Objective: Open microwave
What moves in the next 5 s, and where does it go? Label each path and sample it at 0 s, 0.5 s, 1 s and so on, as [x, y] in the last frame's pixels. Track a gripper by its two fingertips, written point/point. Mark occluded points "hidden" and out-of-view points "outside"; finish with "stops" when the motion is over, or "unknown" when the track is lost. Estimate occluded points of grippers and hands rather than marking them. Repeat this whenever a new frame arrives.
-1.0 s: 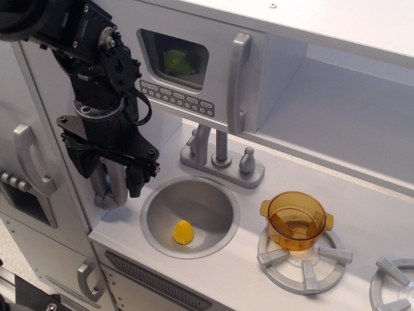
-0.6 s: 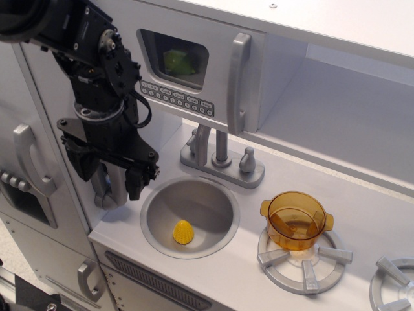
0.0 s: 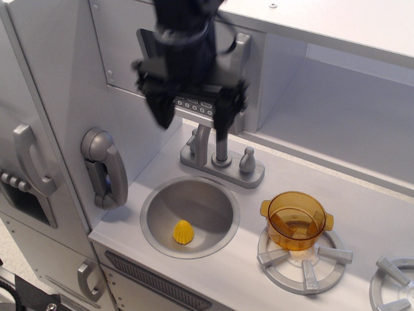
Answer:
grey microwave door: [177, 62] [177, 62] [177, 62] [172, 66] [167, 71] [151, 81] [154, 80] [155, 79] [155, 79] [155, 79] [120, 91]
black robot gripper: [164, 128]/[221, 140] [199, 93]/[255, 103] [201, 80]/[256, 88] [198, 93]/[234, 99] [195, 105]/[213, 111] [140, 109]/[172, 122] [171, 107]/[228, 128] [248, 131]/[310, 152] [261, 133]/[321, 147] [225, 113]/[279, 123] [157, 120]/[206, 135]

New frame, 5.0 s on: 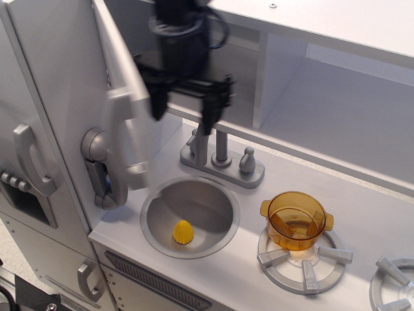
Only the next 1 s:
grey microwave door: [120, 91] [74, 104] [67, 106]
black robot gripper: [157, 120]/[206, 135] [97, 122]/[144, 138] [80, 100]/[129, 112]

